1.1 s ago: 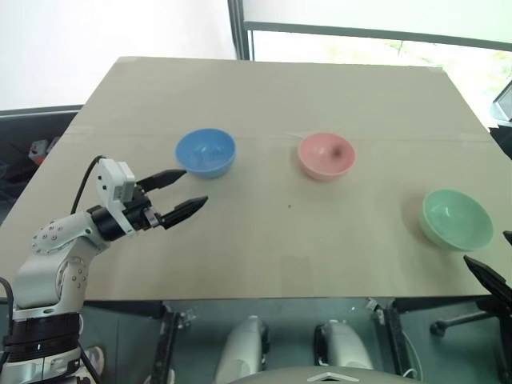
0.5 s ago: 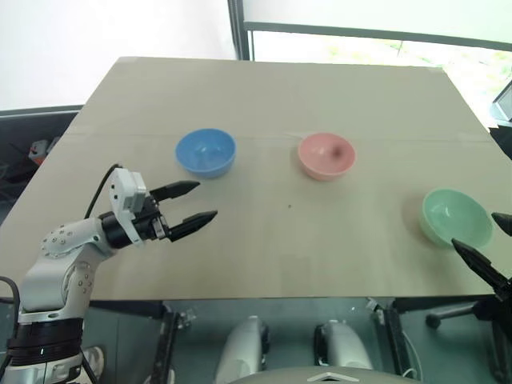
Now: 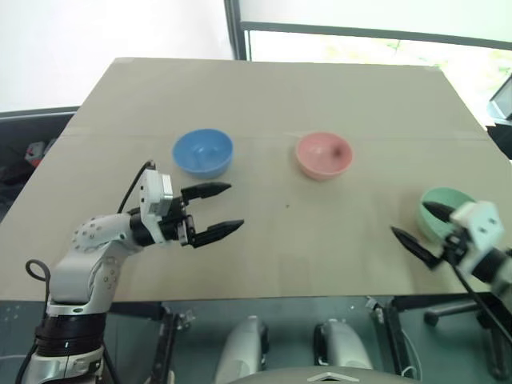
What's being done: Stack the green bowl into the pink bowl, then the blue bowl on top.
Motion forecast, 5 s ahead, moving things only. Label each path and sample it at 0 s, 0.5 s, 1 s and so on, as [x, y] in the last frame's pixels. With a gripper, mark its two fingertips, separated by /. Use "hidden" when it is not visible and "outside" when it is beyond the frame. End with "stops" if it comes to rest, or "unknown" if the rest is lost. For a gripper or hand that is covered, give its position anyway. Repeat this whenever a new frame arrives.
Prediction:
pink bowl: [326, 156] [327, 156] [330, 158] [324, 170] [328, 172] [314, 191] [317, 192] [319, 194] [320, 193] [319, 191] [319, 189]
green bowl: [454, 218] [454, 218] [454, 218] [454, 218] [454, 218] [454, 218] [453, 218] [460, 213] [435, 206] [383, 197] [330, 188]
left gripper: [232, 186]/[244, 221] [237, 186]/[251, 221] [233, 186]/[250, 221] [238, 183]/[255, 217] [246, 181]/[261, 216] [250, 182]/[265, 217] [261, 188]/[270, 226] [277, 194]/[279, 238] [260, 186]/[265, 223] [230, 170]/[242, 196] [200, 154]/[219, 170]
right gripper: [422, 202]/[391, 227] [332, 162]/[314, 187] [316, 177]/[309, 183] [310, 191]/[304, 198] [316, 188]/[307, 198] [324, 184]/[311, 208] [410, 185]/[378, 211] [441, 213]/[419, 221] [412, 200]/[398, 210] [370, 180]/[353, 203] [328, 159]/[307, 196]

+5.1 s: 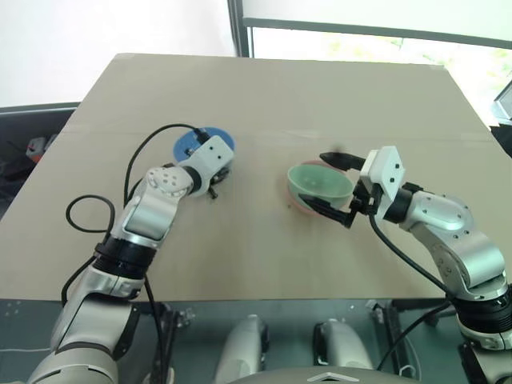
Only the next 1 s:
blue bowl: [202, 153] [268, 157] [328, 183]
left gripper: [194, 150]/[214, 165] [270, 160]/[277, 174] [332, 168]/[332, 193]
right gripper: [319, 155]/[298, 194] [366, 159]/[338, 194] [402, 162]/[366, 194]

